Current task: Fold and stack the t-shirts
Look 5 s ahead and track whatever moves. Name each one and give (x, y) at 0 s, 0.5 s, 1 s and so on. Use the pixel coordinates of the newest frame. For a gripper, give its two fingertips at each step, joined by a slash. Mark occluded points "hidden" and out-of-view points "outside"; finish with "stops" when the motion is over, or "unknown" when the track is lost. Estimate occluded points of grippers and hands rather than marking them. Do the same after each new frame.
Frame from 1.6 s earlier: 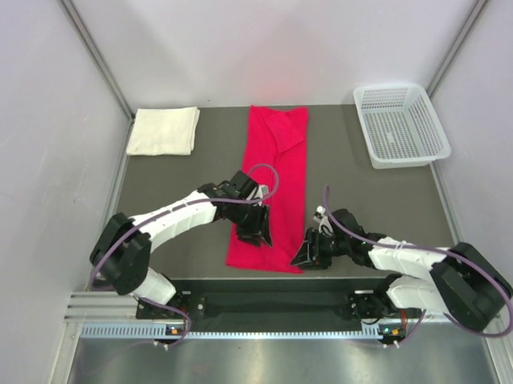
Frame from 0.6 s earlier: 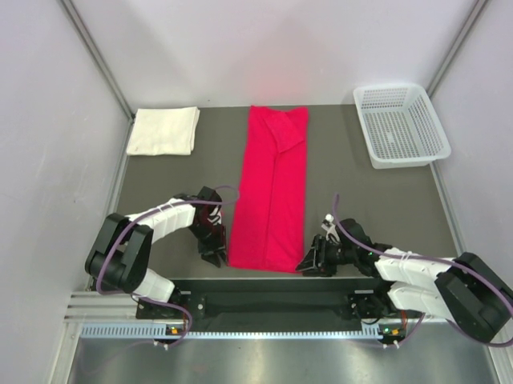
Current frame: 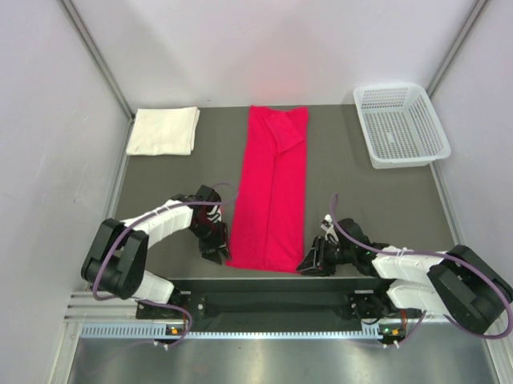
red t-shirt: (271, 190) (272, 191) (272, 193) (274, 193) (274, 174) (273, 166) stops
robot's left gripper: (222, 263)/(231, 260) (228, 261)/(230, 260) (232, 266)/(232, 266) (245, 267)/(245, 267) (249, 192)/(249, 192) (245, 167)/(245, 167) (246, 163)/(246, 163) (234, 154)/(240, 150) (254, 174)/(258, 171) (255, 170)/(257, 169) (240, 174)/(245, 170)
robot's right gripper: (297, 269)/(301, 271) (298, 269)/(300, 271) (302, 272)/(302, 272) (308, 268)/(308, 268) (305, 194)/(305, 194) (305, 166)/(305, 166) (302, 163)/(302, 163) (308, 142)/(312, 145) (298, 172)/(303, 175) (289, 203)/(292, 204) (308, 207)/(310, 209)

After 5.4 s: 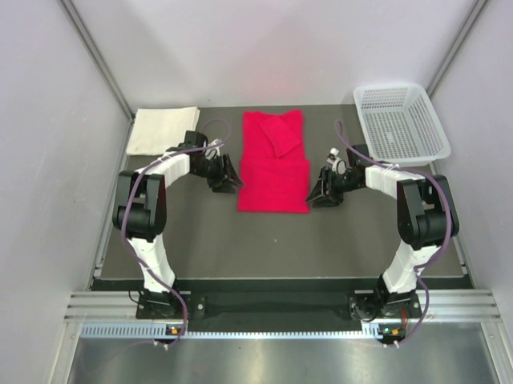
robot's left gripper: (236, 191)/(244, 185) (242, 206)/(247, 203) (242, 214)/(243, 213) (242, 214)/(242, 214) (232, 228)/(239, 222) (231, 234)/(235, 222) (237, 225)/(238, 211) (239, 223)/(240, 213) (241, 220)/(242, 214) (242, 217)/(242, 216) (240, 220)/(240, 220)
robot's right gripper: (306, 202)/(312, 206) (308, 213)/(313, 217) (305, 213)/(310, 216) (309, 215)/(309, 215) (312, 226)/(315, 228) (306, 219)/(310, 225) (309, 214)/(311, 222) (308, 211)/(310, 218) (306, 211)/(307, 217) (306, 212)/(307, 216) (306, 219)/(306, 219)

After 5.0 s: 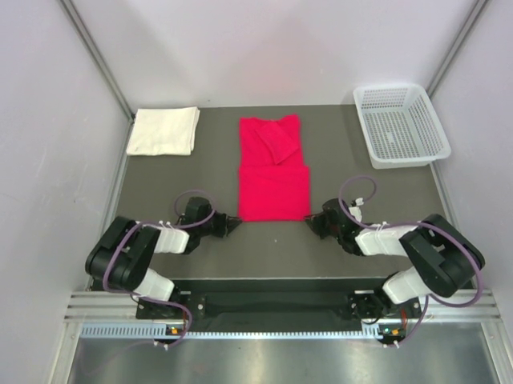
red t-shirt: (273, 170) (269, 189) (266, 202) (264, 190) (264, 181) (265, 178) (264, 175) stops
robot's left gripper: (240, 219)/(240, 219) (235, 237)/(235, 237) (226, 253)/(226, 253) (227, 206)/(227, 206) (231, 158)/(231, 158) (239, 147)/(239, 147) (237, 145)/(237, 145) (238, 141)/(239, 140) (235, 143)/(238, 140) (253, 152)/(255, 150) (253, 144)/(255, 142)
robot's right gripper: (306, 218)/(306, 218) (305, 239)/(305, 239) (300, 256)/(300, 256) (302, 204)/(302, 204) (286, 159)/(286, 159) (294, 153)/(294, 153) (292, 152)/(292, 152) (295, 148)/(298, 151) (298, 148)/(305, 153) (270, 155)/(271, 156) (290, 146)/(291, 147)

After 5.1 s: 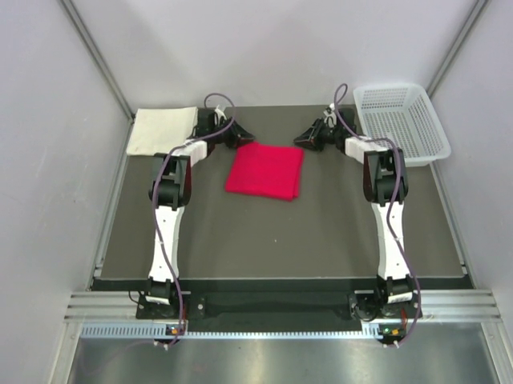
robot's left gripper: (252, 139)/(254, 137) (248, 155)/(250, 152) (247, 186)/(250, 183) (230, 190)/(232, 188) (193, 188)/(200, 182) (168, 201)/(176, 189) (164, 209)/(169, 197) (166, 209)/(171, 195) (169, 206)/(175, 189) (181, 199)/(185, 178) (222, 186)/(228, 166)
robot's right gripper: (293, 142)/(295, 143) (298, 143)/(301, 145) (260, 195)/(261, 195) (300, 207)/(302, 209) (283, 193)/(293, 189) (251, 212)/(256, 195) (246, 199)/(247, 190) (244, 192)/(245, 187) (244, 190)/(244, 190) (251, 188)/(251, 188) (254, 186)/(254, 186)

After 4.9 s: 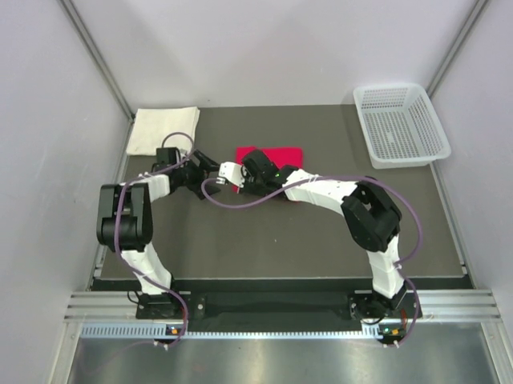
red t-shirt: (269, 173) (269, 172) (269, 171) (269, 170) (267, 176) (247, 169) (217, 155) (194, 145) (191, 136) (186, 132) (179, 130)
robot's left gripper: (220, 188)/(226, 168) (235, 177)/(242, 157) (239, 170)/(244, 154) (241, 162)/(245, 152) (243, 158)/(243, 158) (230, 149)/(230, 149) (196, 115)/(196, 115) (183, 108)/(183, 108) (177, 95)/(177, 95) (174, 92)/(174, 92) (164, 93)/(164, 93)
robot's right gripper: (254, 186)/(254, 186) (256, 181)/(256, 181) (256, 179)/(256, 179) (257, 176)/(257, 176) (258, 181)/(262, 173) (288, 198)/(300, 182) (296, 211)/(308, 195) (294, 213)/(305, 198) stops

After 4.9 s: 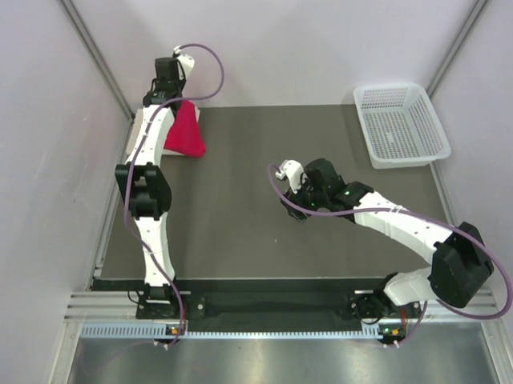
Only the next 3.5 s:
red t-shirt: (179, 130) (178, 130) (177, 128) (174, 125) (172, 125) (170, 126) (166, 128) (165, 128)
robot's left gripper: (163, 93)/(163, 93) (162, 92)/(162, 92) (157, 93)/(157, 93) (149, 91)/(149, 91) (149, 100)/(149, 100) (143, 100)/(143, 100) (126, 99)/(148, 98) (197, 95)/(222, 96)
robot's right gripper: (290, 212)/(301, 197) (290, 214)/(301, 199) (290, 218)/(301, 204) (290, 222)/(300, 208) (289, 226)/(299, 213) (285, 225)/(295, 213) (285, 225)/(296, 214) (294, 213)/(308, 207)

